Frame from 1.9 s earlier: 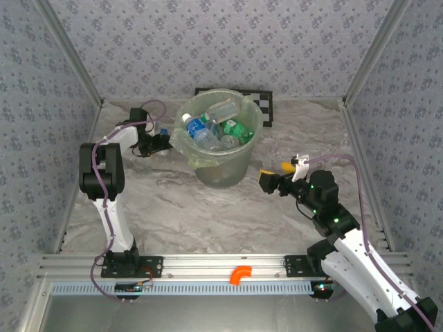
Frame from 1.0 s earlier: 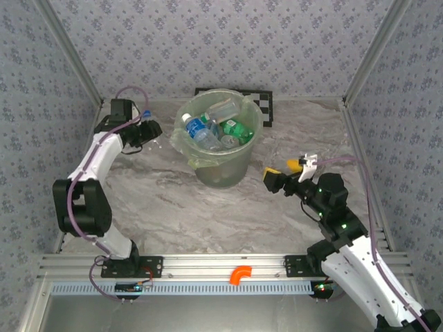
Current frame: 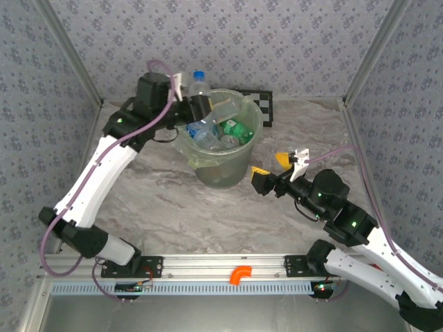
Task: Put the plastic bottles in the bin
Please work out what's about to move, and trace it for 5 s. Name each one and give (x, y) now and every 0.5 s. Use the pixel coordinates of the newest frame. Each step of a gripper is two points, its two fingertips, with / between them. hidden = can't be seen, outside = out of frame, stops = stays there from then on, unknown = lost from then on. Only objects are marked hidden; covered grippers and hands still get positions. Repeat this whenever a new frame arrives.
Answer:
clear bottle with blue cap: (200, 103) (235, 111) (232, 109) (230, 109) stops
clear bottle with green cap: (221, 111) hidden hidden hidden hidden hidden hidden hidden hidden (203, 110) (203, 110)
robot's left gripper: (195, 108)/(207, 105) (227, 116)/(241, 117) (223, 121)/(246, 124) (223, 119)/(243, 122) (240, 115)/(247, 116) (249, 123)/(257, 124) (234, 129)/(244, 131) (215, 109)/(239, 113) (150, 121)/(176, 114) (140, 137)/(158, 127) (155, 142)/(170, 135)
robot's right gripper: (252, 167)/(275, 156) (258, 166)/(283, 155) (260, 164)/(285, 155) (260, 164)/(285, 155) (261, 163)/(286, 154) (262, 162)/(288, 154) (261, 163)/(286, 155) (259, 163)/(284, 154) (248, 163)/(273, 153) (241, 162)/(266, 150) (237, 161)/(261, 148)

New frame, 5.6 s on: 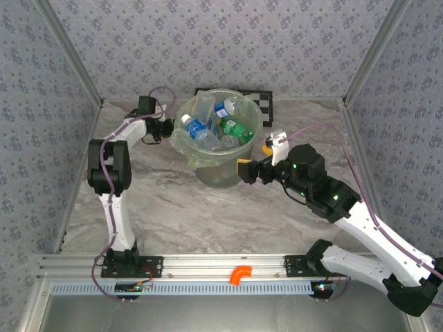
clear Pepsi bottle with blue label: hidden hidden hidden hidden (148, 113) (169, 105) (196, 110) (223, 118) (224, 121) (226, 123) (227, 125)
robot's left gripper: (168, 135)/(183, 130) (177, 134)/(192, 129) (177, 135)/(187, 131) (161, 135)/(170, 129) (148, 117)/(158, 111) (159, 100)/(174, 103) (192, 102)/(206, 115) (220, 103)/(227, 120) (233, 105)/(237, 125) (231, 98)/(239, 126) (216, 84)/(232, 109)
robot's right gripper: (239, 160)/(262, 149) (241, 158)/(265, 148) (243, 156)/(267, 147) (249, 159)/(272, 151) (254, 161)/(277, 153) (250, 165)/(273, 156) (252, 166)/(275, 157) (266, 168)/(289, 161) (270, 171)/(293, 164) (270, 171)/(294, 165) (264, 169)/(288, 163)

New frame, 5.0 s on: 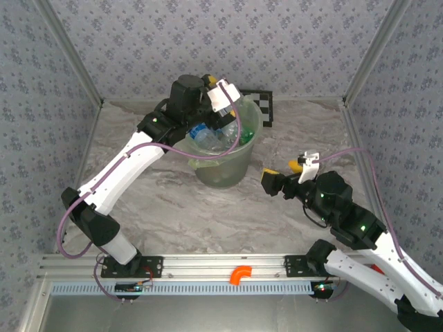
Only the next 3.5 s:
robot's left gripper: (216, 84)/(232, 109) (220, 94)/(234, 117) (226, 90)/(241, 113) (208, 85)/(232, 107) (128, 126)/(160, 128) (110, 168)/(137, 160) (115, 169)/(139, 163) (119, 163)/(143, 158)
robot's right gripper: (264, 169)/(288, 163) (264, 169)/(288, 162) (265, 168)/(289, 162) (264, 168)/(289, 162) (273, 163)/(300, 161) (294, 161)/(322, 164) (298, 165)/(323, 167) (301, 159)/(325, 162)

